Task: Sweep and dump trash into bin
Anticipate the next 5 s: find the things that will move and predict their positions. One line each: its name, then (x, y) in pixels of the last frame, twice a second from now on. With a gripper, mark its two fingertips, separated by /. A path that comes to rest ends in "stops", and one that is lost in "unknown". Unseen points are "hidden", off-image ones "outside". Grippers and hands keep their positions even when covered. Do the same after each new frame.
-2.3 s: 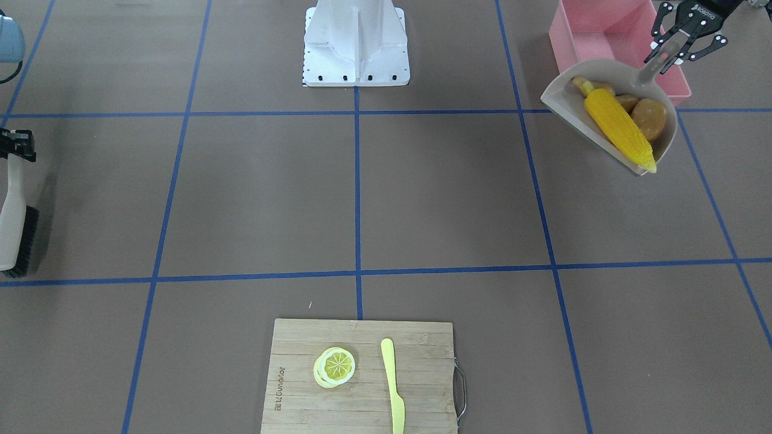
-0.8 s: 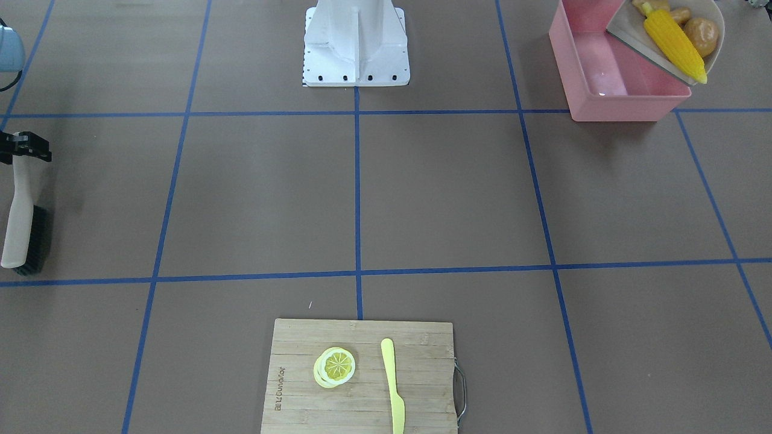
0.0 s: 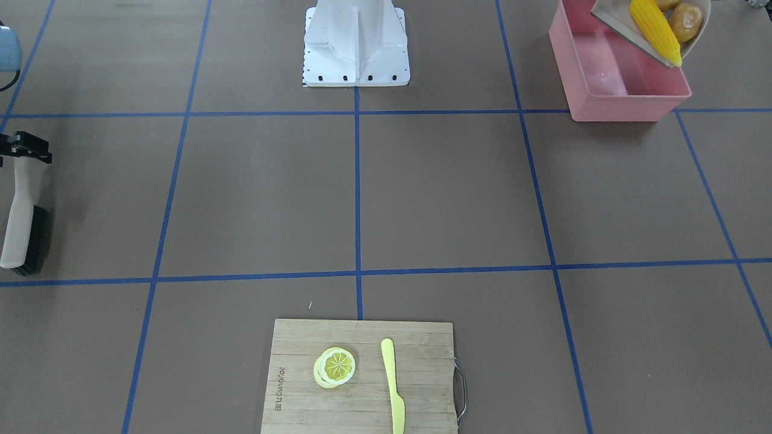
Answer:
beige dustpan: (659, 14) (658, 12) (657, 10) (658, 9) (663, 9) (669, 10) (669, 11) (667, 15) (663, 19) (658, 25) (630, 49)
yellow corn cob: (655, 28) (630, 43) (604, 59) (586, 69) (583, 65) (581, 62) (580, 61) (580, 61) (580, 61) (580, 61) hidden
brown potato: (685, 22) (681, 25) (676, 28) (669, 33) (655, 44) (641, 55) (619, 85) (619, 92) (627, 90) (633, 89) (633, 89)
tan ginger root: (657, 1) (647, 6) (637, 11) (626, 20) (611, 38) (597, 56) (596, 60) (596, 60) (596, 60) (596, 60) hidden
robot's right gripper: (50, 159)/(6, 163) (51, 162)/(7, 166) (54, 165)/(9, 170) (57, 170)/(12, 175) (62, 174)/(17, 179) (58, 176)/(13, 182) (10, 187)/outside outside outside outside outside

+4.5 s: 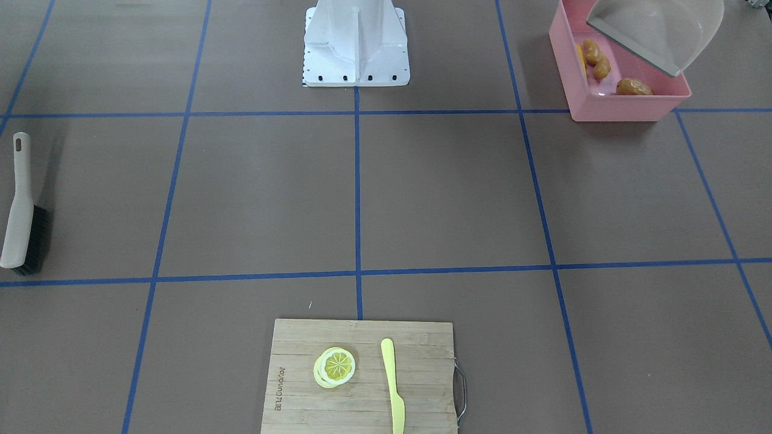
beige dustpan: (660, 24) (632, 47) (604, 70) (570, 98) (522, 136) (474, 174) (453, 193) (451, 197) stops
robot's left gripper: outside outside (672, 22)/(672, 21) (620, 62)/(620, 62) (564, 116)/(564, 116) (523, 168)/(523, 168) (507, 196)/(507, 195) (501, 195)/(501, 195) (511, 207)/(508, 177) (594, 186)/(573, 148) (727, 202)/(683, 173)

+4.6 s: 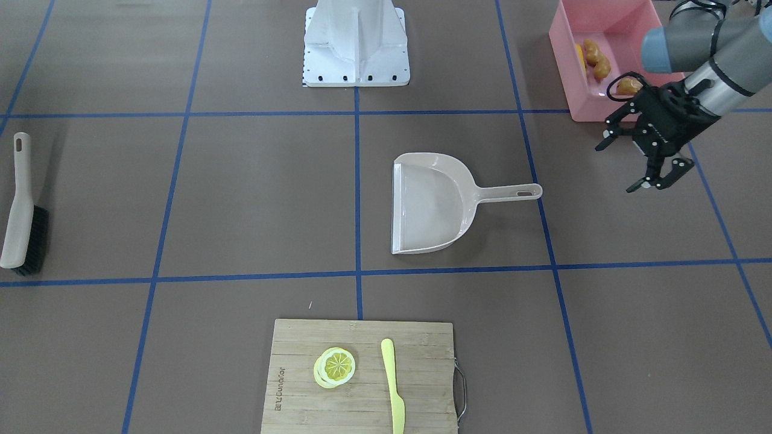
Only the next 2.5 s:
robot's left gripper: (623, 189)/(596, 152) (746, 202)/(698, 175) outside/(732, 179) outside/(756, 170) stops

